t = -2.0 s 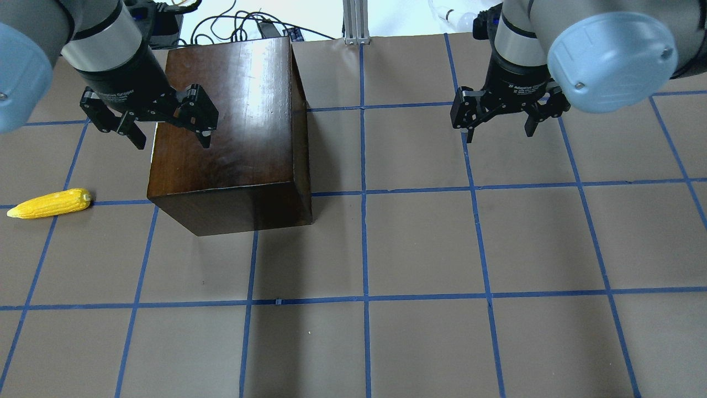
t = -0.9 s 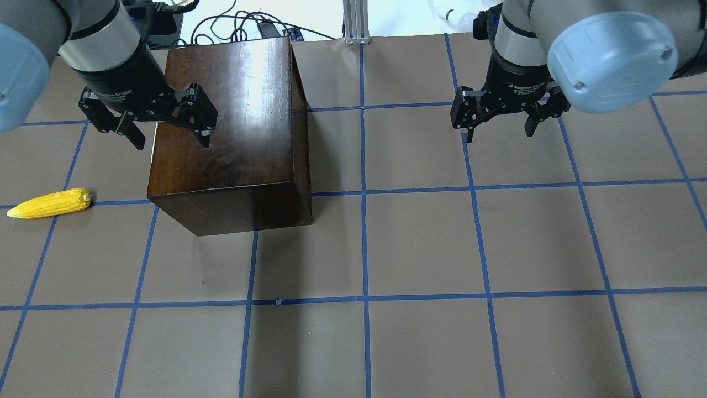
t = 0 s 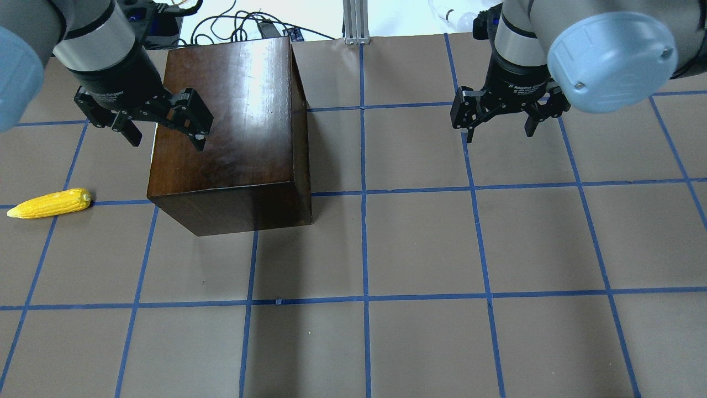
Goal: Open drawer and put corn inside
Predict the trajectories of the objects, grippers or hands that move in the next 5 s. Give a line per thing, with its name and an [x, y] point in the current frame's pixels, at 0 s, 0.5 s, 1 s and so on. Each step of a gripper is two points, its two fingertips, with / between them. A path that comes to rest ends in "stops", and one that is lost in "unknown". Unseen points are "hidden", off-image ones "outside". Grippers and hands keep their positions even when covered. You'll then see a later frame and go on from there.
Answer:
robot's left gripper: [143, 143]/[201, 146] [143, 137]/[202, 139] [143, 128]/[200, 129] [117, 125]/[171, 120] [70, 136]/[116, 128] [79, 140]/[117, 133] [103, 139]/[136, 134] [114, 142]/[146, 131] [122, 142]/[153, 130] [127, 145]/[158, 133] [132, 146]/[161, 133]

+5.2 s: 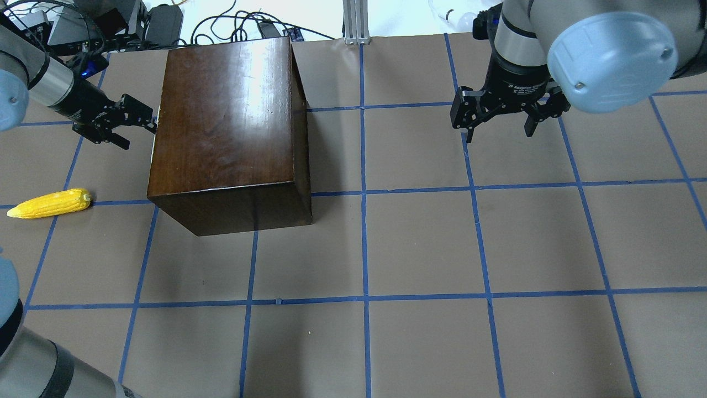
wooden drawer with white handle: hidden hidden hidden [206, 134] [201, 135] [195, 136] [187, 137] [181, 138] [175, 139] [169, 140] [163, 140]
robot's left gripper: [133, 146]/[163, 134] [136, 149]/[165, 137] [137, 151]/[166, 139] [133, 153]/[163, 140] [125, 154]/[155, 143] [119, 155]/[150, 144] [107, 159]/[139, 148] [99, 162]/[132, 150] [96, 162]/[129, 152] [85, 166]/[118, 157] [77, 164]/[110, 155]

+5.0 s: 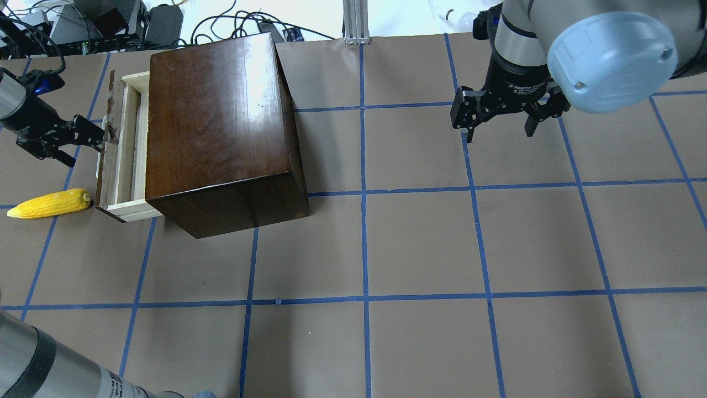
robot's left gripper: [76, 164]/[110, 155] [71, 163]/[105, 154] [69, 163]/[103, 154] [66, 161]/[100, 152] [59, 156]/[94, 146] [36, 161]/[73, 153] [12, 172]/[49, 172] [15, 170]/[47, 178] [15, 177]/[53, 177] [18, 191]/[60, 181] [7, 204]/[47, 187]

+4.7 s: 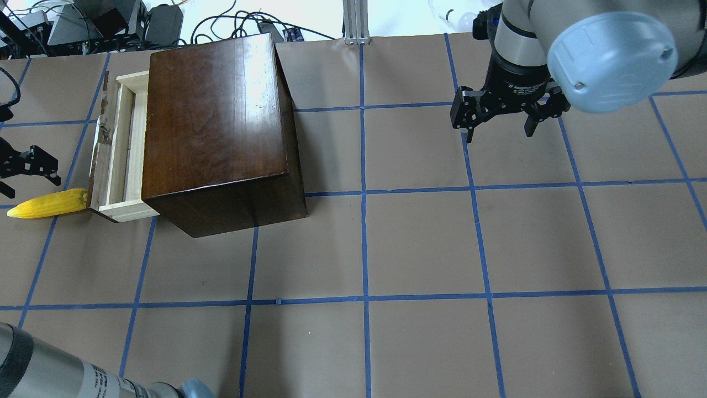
robot's left gripper: [10, 201]/[51, 187] [9, 203]/[49, 185] [16, 200]/[53, 180] [18, 202]/[54, 177] [25, 209]/[53, 178] [35, 216]/[56, 183] [38, 216]/[53, 183] [43, 214]/[51, 181] [54, 210]/[59, 178] [57, 214]/[63, 182] [67, 205]/[69, 190]

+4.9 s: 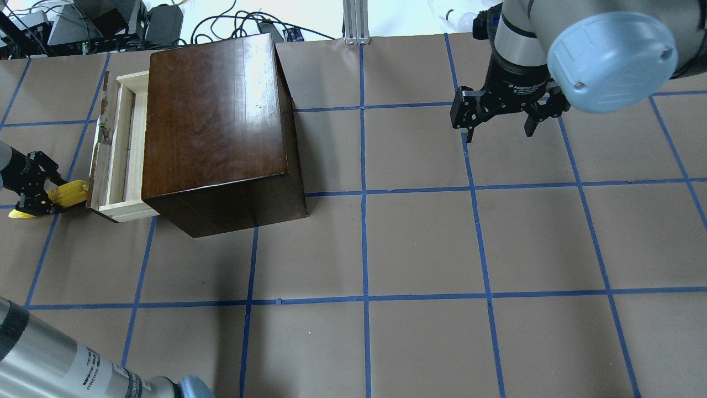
yellow corn cob: [52, 199] [53, 194] [43, 186] [29, 167] [16, 146] [18, 135] [30, 128] [45, 123] [67, 119] [90, 115] [104, 117]
robot's left gripper: [64, 209]/[67, 187] [68, 201]/[70, 190] [59, 193]/[60, 183] [32, 173]/[33, 162] [11, 153]/[17, 142] [17, 147]/[29, 138] [30, 134]/[45, 127] [44, 131]/[60, 128] [62, 129]/[77, 128] [87, 126]/[101, 126] [104, 126]/[117, 126]

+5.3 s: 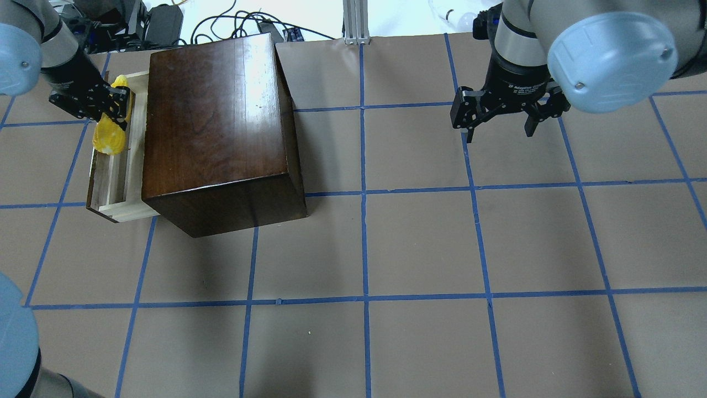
yellow corn cob: [112, 118] [121, 120] [129, 140] stops
robot's left gripper: [112, 128]/[125, 128] [115, 125]/[135, 123] [92, 118]/[132, 116] [47, 85]/[101, 86] [102, 70]/[158, 70] [150, 95]/[209, 95] [150, 135]/[211, 133] [147, 103]/[206, 101] [151, 109]/[209, 107] [149, 118]/[207, 115] [154, 120]/[211, 117]

